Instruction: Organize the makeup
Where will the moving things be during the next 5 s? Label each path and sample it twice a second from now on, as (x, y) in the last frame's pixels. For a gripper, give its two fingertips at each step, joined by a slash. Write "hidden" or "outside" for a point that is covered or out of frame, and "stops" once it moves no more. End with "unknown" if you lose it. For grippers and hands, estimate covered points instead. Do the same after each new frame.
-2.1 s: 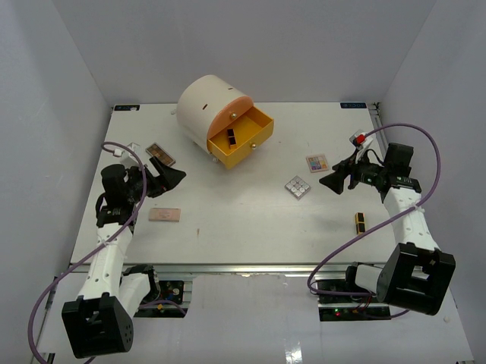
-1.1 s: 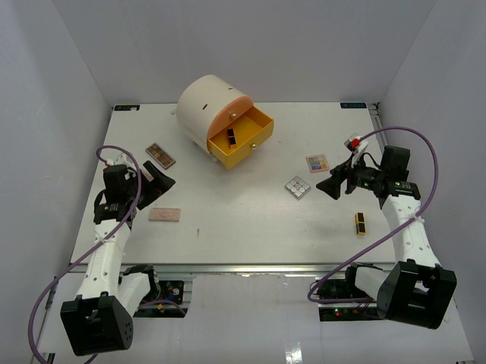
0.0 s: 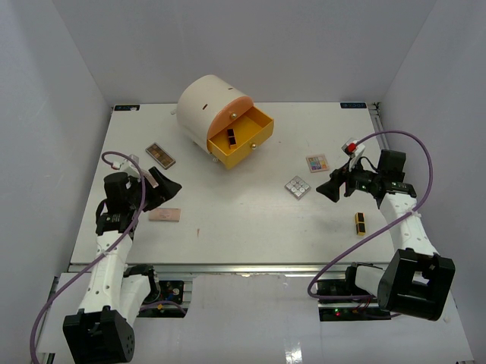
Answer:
robot's left gripper: (162, 195)/(180, 185) (167, 187)/(184, 183) (169, 183)/(186, 183) (166, 180)/(184, 178) (171, 185)/(186, 182) (172, 187)/(187, 182) (172, 187)/(187, 183) (174, 188)/(189, 184) (174, 190)/(190, 188) (173, 186)/(189, 183) (178, 130)/(196, 126)
robot's right gripper: (316, 188)/(329, 175) (318, 188)/(331, 175) (328, 176)/(347, 168) (330, 174)/(350, 165) (346, 189)/(370, 183) (350, 222)/(374, 216) (355, 225)/(361, 223) (318, 178)/(321, 173) (252, 137)/(253, 131) (238, 131)/(239, 111) (263, 108)/(265, 106)

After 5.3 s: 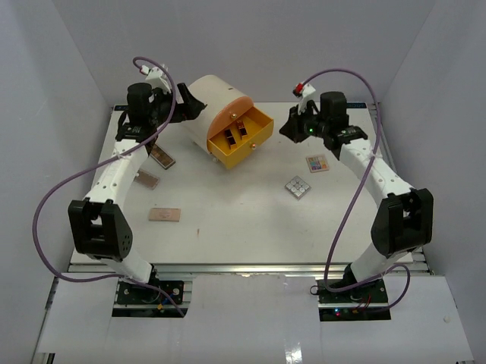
yellow drawer: (241, 137) (238, 136) (231, 133) (230, 132) (232, 131) (233, 131) (233, 131) (233, 131) (234, 133) (237, 136) (238, 136)
grey-green drawer: hidden hidden (230, 144) (231, 144) (231, 144) (232, 144) (232, 144) (232, 144) (233, 146) (244, 149) (250, 152)
robot's left gripper: (182, 105)/(203, 103) (184, 86)/(205, 85) (191, 87)/(209, 90) (191, 89)/(209, 91) (192, 90)/(209, 91) (193, 91)/(210, 92) (193, 92)/(210, 92) (193, 92)/(210, 93) (194, 93)/(210, 93) (198, 95)/(214, 95) (197, 95)/(213, 95)
robot's right gripper: (279, 132)/(279, 132) (268, 147)/(268, 147) (240, 128)/(241, 128) (240, 127)/(242, 126) (245, 137)/(251, 134) (239, 144)/(246, 143) (236, 142)/(242, 143) (236, 142)/(240, 143) (238, 144)/(240, 144) (250, 153)/(253, 154) (262, 162)/(266, 163)

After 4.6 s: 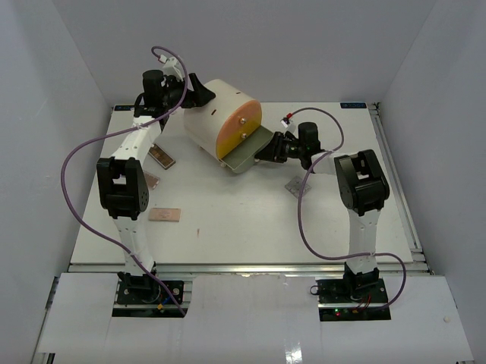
silver square palette: (298, 187) (298, 187) (298, 187) (298, 187) (298, 187) (297, 182) (274, 154) (258, 142) (257, 149) (248, 162) (249, 161)
robot's left gripper: (198, 95)/(213, 95) (196, 95)/(212, 94) (157, 83)/(176, 75) (152, 139)/(172, 132) (157, 176)/(178, 172) (158, 176)/(178, 172) (158, 176)/(178, 172) (158, 176)/(178, 172) (158, 177)/(178, 173) (157, 196)/(174, 179) (160, 227)/(173, 208)
robot's right gripper: (256, 156)/(258, 157) (261, 162)/(269, 164) (273, 156)/(287, 148) (292, 188)/(308, 176) (292, 196)/(307, 184) (293, 193)/(305, 183) (262, 143)/(273, 128) (257, 144)/(269, 131) (256, 147)/(270, 132) (269, 159)/(281, 143) (277, 171)/(286, 154)

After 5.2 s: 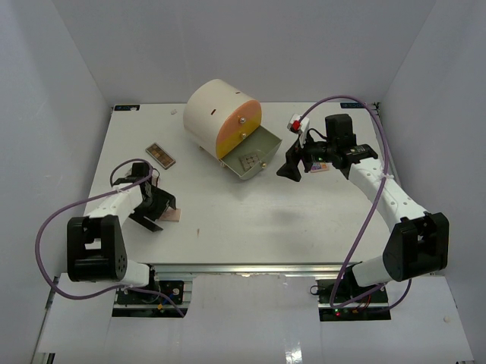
pink rectangular palette: (165, 215) (166, 214) (174, 205) (186, 193) hidden hidden hidden (248, 152) stops
multicolored square palette: (317, 163) (317, 163) (317, 163) (317, 163) (317, 163) (317, 163) (317, 163) (317, 163) (318, 163) (318, 162) (304, 158)
robot's left gripper: (161, 228)/(173, 209) (164, 220)/(173, 207) (170, 214)/(180, 203) (221, 176)/(234, 178) (239, 150)/(250, 158) (235, 145)/(253, 161) (231, 139)/(253, 154) (172, 170)/(198, 175) (172, 176)/(197, 181) stops
robot's right gripper: (276, 172)/(285, 154) (276, 172)/(285, 154) (277, 173)/(286, 155) (281, 172)/(290, 155) (289, 169)/(301, 153) (293, 168)/(305, 152) (300, 167)/(316, 155) (306, 167)/(326, 161) (309, 166)/(330, 160) (310, 166)/(326, 162) (302, 169)/(318, 161)

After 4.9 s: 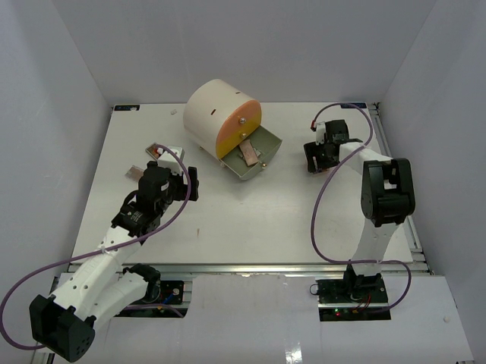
multicolored square palette: (319, 165) (268, 142) (259, 148) (254, 153) stops
robot's left gripper: (172, 176)/(197, 181) (172, 176)/(197, 181) (169, 176)/(195, 180) (166, 177)/(192, 179) (162, 169)/(180, 156) (160, 157)/(176, 143) (154, 164)/(169, 153) (156, 161)/(164, 155) (155, 163)/(170, 152) (155, 155)/(169, 142) (156, 159)/(169, 147)
robot's right gripper: (309, 169)/(325, 165) (263, 146)/(277, 133) (256, 147)/(269, 135) (259, 150)/(275, 135) (293, 162)/(306, 145) (292, 166)/(302, 148) stops

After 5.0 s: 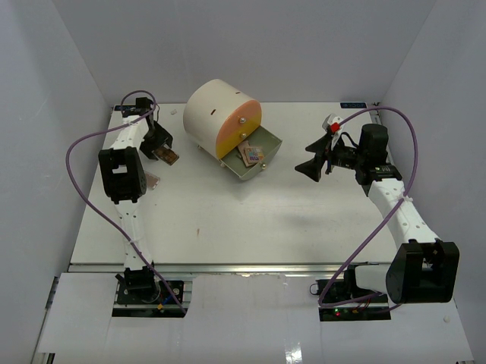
brown gold-rimmed eyeshadow palette: (164, 153) (164, 153) (173, 149) (211, 152) (244, 154) (249, 162) (252, 159) stops
robot's left gripper: (157, 159)/(169, 148) (158, 158)/(169, 150) (166, 153)/(178, 147) (219, 156)/(232, 163) (248, 137)/(260, 146) (241, 139)/(259, 155) (213, 137)/(238, 145) (138, 185)/(152, 167) (135, 181)/(148, 162) (134, 185)/(147, 171) (138, 182)/(147, 172)

